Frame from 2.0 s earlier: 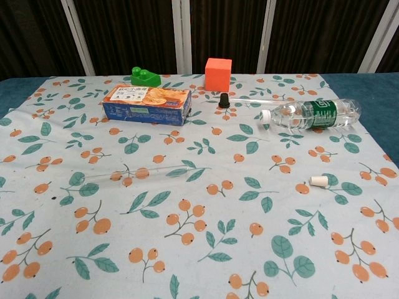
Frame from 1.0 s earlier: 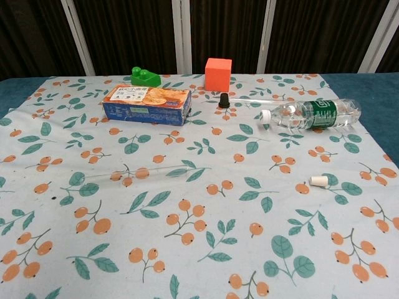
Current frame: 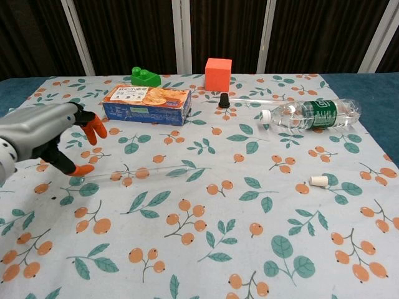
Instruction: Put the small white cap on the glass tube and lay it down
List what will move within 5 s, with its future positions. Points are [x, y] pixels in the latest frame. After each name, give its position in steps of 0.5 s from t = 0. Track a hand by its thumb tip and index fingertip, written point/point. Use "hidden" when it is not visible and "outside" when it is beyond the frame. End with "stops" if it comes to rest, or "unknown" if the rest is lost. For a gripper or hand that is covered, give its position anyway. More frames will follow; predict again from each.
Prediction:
clear glass tube: [135, 176] [135, 176] [135, 176] [136, 176] [139, 177] [143, 163] [147, 151] [135, 142] [135, 122] [143, 91] [143, 81]
left robot hand: [94, 168]/[94, 144] [120, 180]/[116, 159] [128, 182]/[120, 169] [130, 182]/[123, 174] [132, 183]/[126, 174] [136, 169]/[130, 162] [137, 158]/[130, 153] [127, 149]/[122, 145] [127, 129]/[122, 127] [132, 99]/[128, 97] [132, 89]/[128, 87]
right robot hand: outside outside outside outside outside outside outside outside outside [392, 154]/[379, 116] [361, 192]/[347, 159]

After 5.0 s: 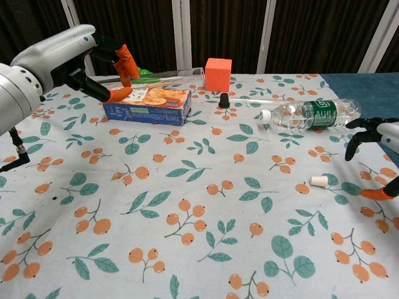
clear glass tube: [143, 81] [139, 85] [133, 82] [129, 80] [128, 81] [130, 85] [147, 96] [177, 96] [196, 101] [206, 101] [211, 103]
small white cap: [319, 181] [319, 181] [319, 181] [319, 180] [318, 179] [316, 176] [315, 131] [321, 69] [310, 63] [286, 70] [278, 71]
left robot hand: [132, 89]/[128, 87] [129, 92]/[125, 90] [124, 88]/[120, 86] [120, 87]/[117, 85] [119, 88]/[115, 86] [121, 92]/[117, 90] [137, 103]/[132, 100] [168, 103]/[163, 102] [188, 109]/[182, 108] [197, 109]/[191, 109] [202, 112]/[196, 112]
right robot hand: [361, 192]/[347, 159] [334, 194]/[327, 166] [324, 192]/[321, 170] [320, 185]/[320, 172] [322, 184]/[321, 172] [320, 181]/[320, 171] [320, 136]/[319, 126] [326, 73]/[327, 61] [316, 68]/[315, 54] [292, 75]/[290, 61] [285, 76]/[282, 62]

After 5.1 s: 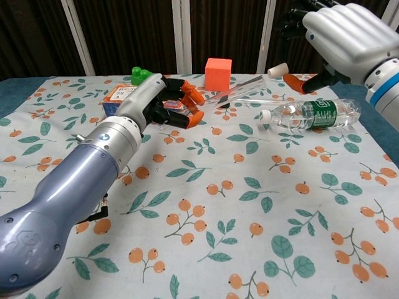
clear glass tube: [212, 103] [213, 103] [211, 104] [215, 106] [219, 107] [223, 106] [226, 105] [225, 110] [210, 127] [187, 147] [175, 160]
small white cap: [278, 71] [280, 70] [280, 73] [279, 75] [278, 77] [278, 77] [281, 77] [279, 94] [262, 120] [238, 144] [227, 159]
left robot hand: [203, 113]/[196, 113] [205, 112]/[198, 113] [204, 113]/[197, 113] [207, 115]/[200, 115] [212, 115]/[204, 116] [216, 114]/[208, 115] [220, 113]/[212, 114] [218, 118]/[209, 119] [201, 134]/[194, 134] [181, 152]/[174, 150] [168, 162]/[162, 151]
right robot hand: [284, 76]/[282, 62] [286, 75]/[284, 61] [286, 78]/[284, 64] [285, 80]/[283, 66] [284, 82]/[282, 68] [282, 82]/[278, 68] [284, 83]/[277, 67] [293, 94]/[279, 66] [307, 103]/[290, 67] [320, 105]/[303, 69] [322, 103]/[307, 67]

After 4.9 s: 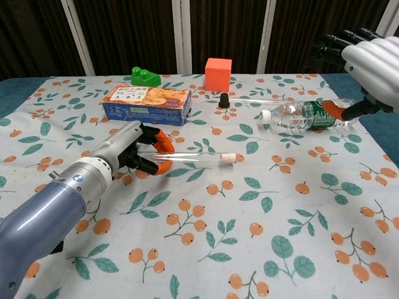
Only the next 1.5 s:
clear glass tube: [176, 158] [175, 166] stops
left robot hand: [171, 162]/[165, 155] [159, 163]/[154, 139] [92, 137]/[96, 80] outside
right robot hand: [322, 103]/[307, 67] [323, 104]/[307, 67] [370, 114]/[359, 47] outside

